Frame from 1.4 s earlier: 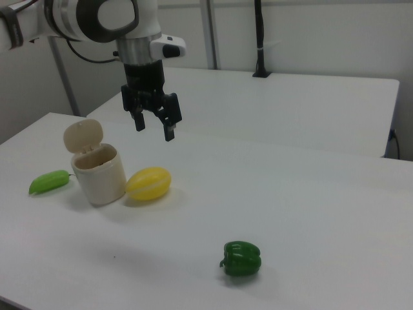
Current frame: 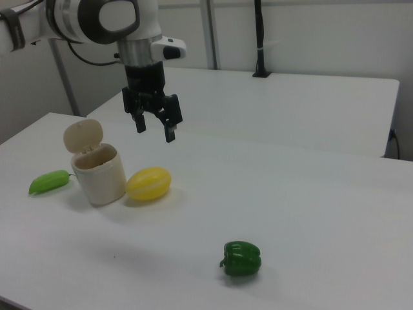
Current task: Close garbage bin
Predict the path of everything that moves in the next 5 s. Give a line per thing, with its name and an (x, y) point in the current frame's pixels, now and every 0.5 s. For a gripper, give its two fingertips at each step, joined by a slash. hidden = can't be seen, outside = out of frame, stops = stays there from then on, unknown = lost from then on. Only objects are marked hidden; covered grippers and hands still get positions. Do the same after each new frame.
beige garbage bin lid: (83, 136) (83, 136) (83, 136) (83, 136) (83, 136) (84, 137) (85, 138) (89, 147) (92, 151) (95, 154) (96, 155)
gripper: (171, 141)/(145, 133) (163, 128)/(136, 121) (130, 122)/(125, 122) (106, 101)/(105, 101) (92, 98)/(92, 98) (87, 106)/(87, 106) (87, 125)/(87, 125) (92, 142)/(91, 142) (99, 159)/(98, 159) (102, 164)/(102, 164) (101, 155)/(101, 155)

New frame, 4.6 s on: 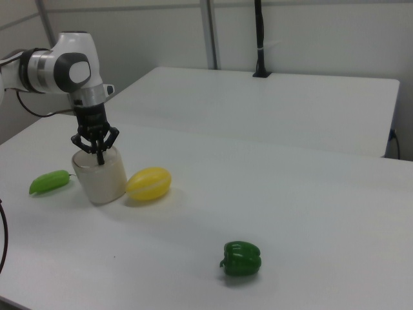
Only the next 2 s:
gripper: (102, 164)/(102, 164) (102, 148)/(100, 148) (125, 126)/(124, 126) (150, 133)/(141, 128) (162, 137)/(136, 127)

